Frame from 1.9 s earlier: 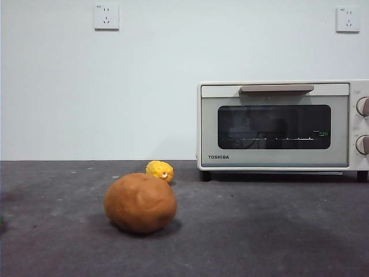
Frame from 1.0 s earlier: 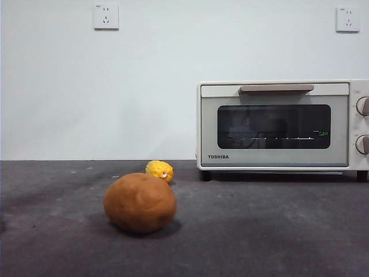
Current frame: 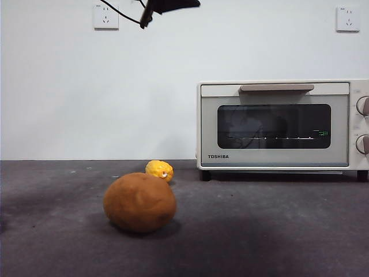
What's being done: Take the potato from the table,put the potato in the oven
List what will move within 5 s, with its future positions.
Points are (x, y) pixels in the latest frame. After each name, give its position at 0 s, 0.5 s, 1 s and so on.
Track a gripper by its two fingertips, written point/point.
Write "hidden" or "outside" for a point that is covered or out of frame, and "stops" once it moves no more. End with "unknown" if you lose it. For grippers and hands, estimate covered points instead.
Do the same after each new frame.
toaster oven door: (275, 125) (275, 125) (275, 125) (275, 125) (276, 125) (280, 128) (284, 136) (287, 152) (288, 168) (288, 173) (288, 173)
left gripper: (199, 6)/(200, 3) (223, 33)/(225, 30) (258, 38)/(260, 35) (267, 77)/(269, 75) (268, 86)/(271, 84) (285, 97)/(288, 95) (298, 121)/(302, 119) (305, 158)/(309, 155) (292, 169)/(295, 167) (287, 133)/(291, 131) (255, 54)/(259, 52)

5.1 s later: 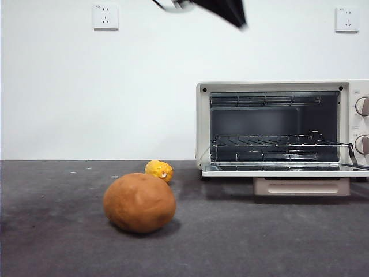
brown potato: (140, 203) (140, 203) (140, 203) (140, 203) (140, 203) (140, 203) (140, 203) (144, 201) (158, 175) (174, 103) (242, 76)
right gripper: outside outside outside outside outside (135, 66)/(188, 93) (106, 178)/(176, 179) (114, 220)/(181, 211) (138, 195)/(188, 185) (155, 119)/(200, 113) (228, 95)/(265, 83)

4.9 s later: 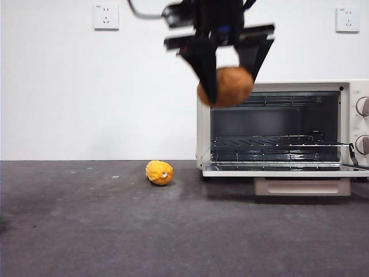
brown potato: (225, 87) (304, 37) (293, 83) (280, 111) (278, 113) (262, 125) (261, 126) stops
left gripper: outside outside outside outside outside outside outside outside (136, 24)/(140, 21) (178, 114)/(182, 111) (199, 181)/(202, 178)
right gripper: (212, 104)/(248, 93) (287, 59)/(331, 45) (268, 100)/(314, 99) (257, 122)/(298, 122) (259, 122)/(294, 123) (244, 133)/(277, 134) (242, 132)/(284, 134) (254, 110)/(300, 111) outside outside outside

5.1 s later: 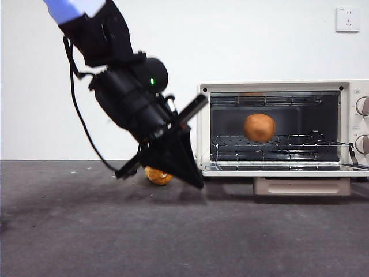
brown potato: (260, 128) (260, 128) (260, 128) (261, 127) (260, 125) (259, 122) (257, 120) (254, 120) (252, 125) stops
toaster oven door: (288, 173) (288, 173) (288, 171) (289, 168) (289, 160) (288, 146) (285, 134) (281, 127) (276, 125) stops
left gripper: (201, 189)/(204, 186) (207, 198)/(209, 196) (211, 196)/(213, 194) (213, 191)/(216, 189) (216, 179)/(218, 177) (209, 150)/(211, 148) (212, 128)/(214, 126) (210, 108)/(211, 106) (202, 99)/(203, 96) (206, 69)/(207, 67) outside

